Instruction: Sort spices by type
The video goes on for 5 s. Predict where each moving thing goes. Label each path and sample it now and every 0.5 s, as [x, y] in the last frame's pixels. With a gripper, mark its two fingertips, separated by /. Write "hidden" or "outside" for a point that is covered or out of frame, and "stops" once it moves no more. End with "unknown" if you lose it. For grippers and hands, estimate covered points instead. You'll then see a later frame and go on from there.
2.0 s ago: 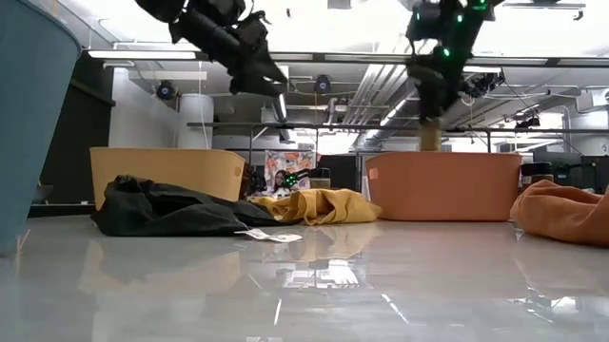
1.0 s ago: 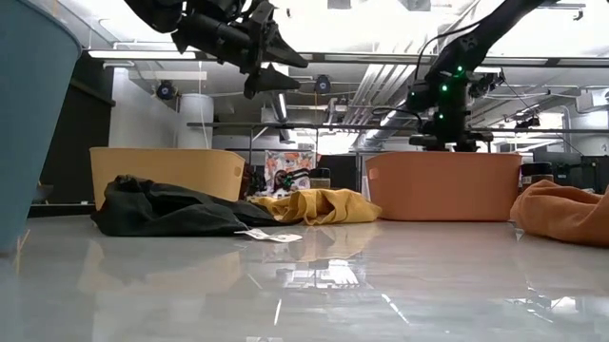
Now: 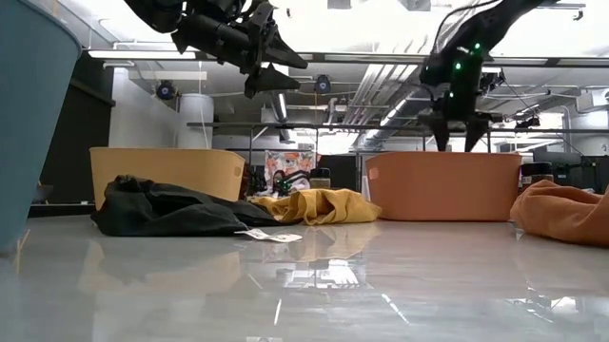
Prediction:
black-lidded jar of tan spice: [320, 189] [320, 189] [320, 189] [320, 189] [319, 182] [377, 142] [428, 150] hidden hidden hidden hidden
robot's left gripper: [300, 85]/[306, 68] [303, 78]/[309, 57] [304, 29]/[305, 1] [304, 29]/[305, 1] [303, 30]/[305, 2] [298, 49]/[302, 24] stops
robot's right gripper: [439, 153]/[462, 152] [333, 134]/[350, 148] [308, 156]/[326, 162] [304, 177]/[322, 180] [309, 180]/[322, 181] [363, 118]/[375, 118] [424, 140]/[440, 142] [426, 174]/[443, 173] [424, 175]/[448, 174] [429, 134]/[452, 136] [504, 122]/[534, 119]

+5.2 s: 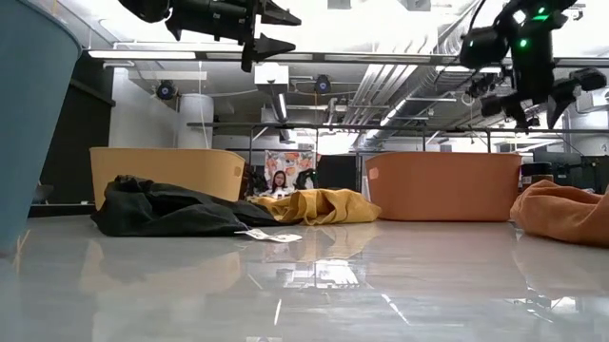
black-lidded jar of red spice: [537, 191] [537, 191] [537, 191] [535, 191] [532, 191] [530, 190] [524, 190] [523, 190] [523, 191] [522, 191] [519, 187]
robot's right gripper: [530, 133]/[549, 128] [553, 158]/[554, 158] [545, 163]/[545, 163] [534, 165]/[534, 165] [530, 171]/[530, 171] [523, 171]/[523, 171] [484, 160]/[484, 160] [465, 98]/[466, 98] [500, 116]/[521, 125] [507, 153]/[533, 152] [510, 174]/[534, 167]

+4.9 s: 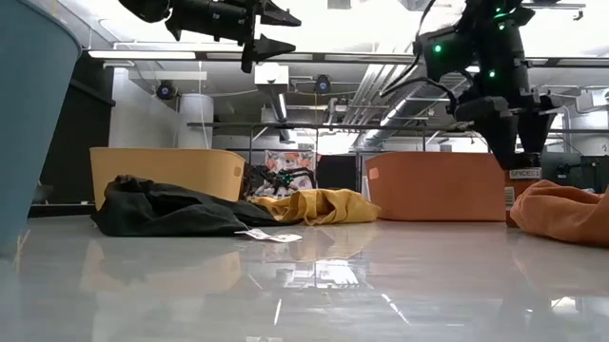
black-lidded jar of red spice: [522, 191] [507, 169] [417, 91] hidden hidden hidden hidden hidden hidden hidden hidden
robot's left gripper: [296, 46]/[301, 24] [296, 46]/[301, 24] [296, 46]/[301, 24] [296, 46]/[302, 24] [296, 46]/[302, 24] [296, 47]/[302, 24] [296, 49]/[301, 26] [292, 62]/[299, 39] [295, 62]/[303, 36] [307, 43]/[314, 12] [306, 43]/[311, 10]
robot's right gripper: [509, 171]/[534, 164] [511, 169]/[525, 165] [418, 79]/[432, 84] [411, 169]/[423, 167] [413, 179]/[431, 175] [409, 156]/[429, 155] [453, 75]/[468, 93] outside outside stops

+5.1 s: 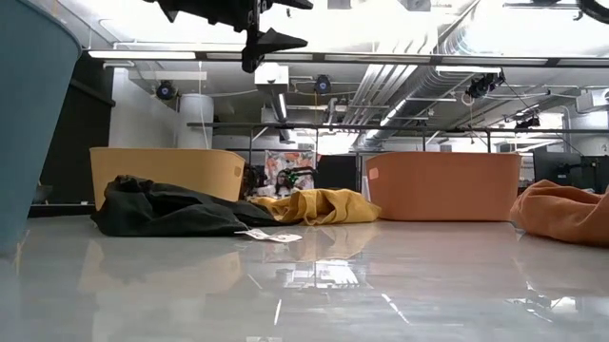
glass spice jar with silver lid: hidden hidden [406, 174] [346, 184] [346, 184] [346, 184] [346, 185] [346, 190] [346, 196] [348, 199] [353, 202]
robot's left gripper: [306, 44]/[311, 11] [306, 43]/[311, 11] [311, 26]/outside outside outside [307, 37]/[311, 4] [337, 122]/[340, 110] [344, 142]/[349, 132] [352, 157]/[359, 151] [350, 159]/[355, 155] [305, 169]/[297, 167]
robot's right gripper: outside outside [402, 124]/[402, 124] [320, 84]/[320, 84] [307, 36]/[309, 41] [410, 48]/[420, 50] [429, 41]/[441, 44] [438, 59]/[449, 60] [436, 59]/[447, 60] [434, 58]/[445, 60] [407, 98]/[424, 113]

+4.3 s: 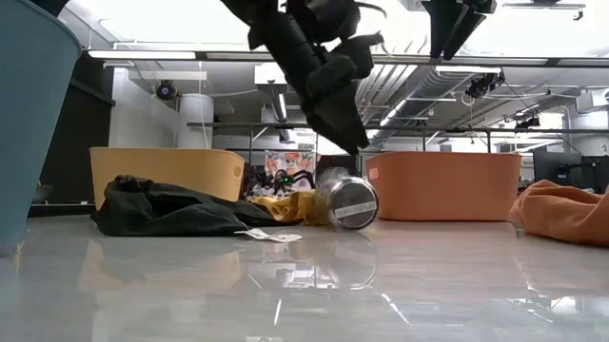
glass spice jar with silver lid: [345, 199] [351, 201] [356, 203] [373, 204] [352, 203] [356, 203] [356, 203] [362, 203] [353, 149] [328, 59] [314, 8]
robot's left gripper: [352, 157]/[360, 152] [323, 162]/[317, 158] [289, 158]/[286, 153] [284, 142]/[285, 132] [282, 143]/[283, 133] [268, 139]/[266, 131] [263, 111]/[263, 98] [260, 99]/[261, 84] [265, 96]/[267, 79] [265, 26]/outside [279, 11]/outside
robot's right gripper: [434, 58]/[446, 60] [421, 58]/[434, 66] [349, 143]/[377, 161] [346, 185]/[376, 182] [340, 178]/[368, 176] [346, 182]/[387, 177] [323, 179]/[371, 180] [340, 216]/[391, 214] [348, 230]/[390, 225] [339, 88]/[357, 102] outside/[318, 16]

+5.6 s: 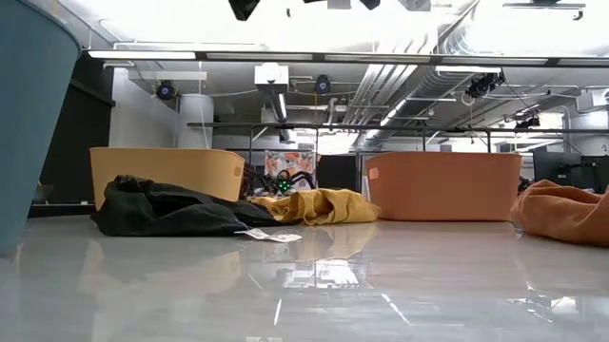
glass spice jar with silver lid: hidden hidden [195, 80] [175, 141] [181, 163] hidden hidden hidden hidden hidden hidden
robot's left gripper: outside outside [188, 69]/[200, 65] [172, 129]/[186, 128] [181, 159]/[196, 161] [178, 147]/[201, 150] [199, 47]/[214, 14] outside [189, 33]/outside outside outside
robot's right gripper: outside outside/[305, 0] [316, 0]/[336, 38] [314, 6]/[336, 43] [307, 1]/[331, 38] [307, 2]/[331, 38] [310, 2]/[334, 39] [356, 13]/[378, 50] [356, 23]/[370, 81] outside/[270, 62] outside/[68, 20]

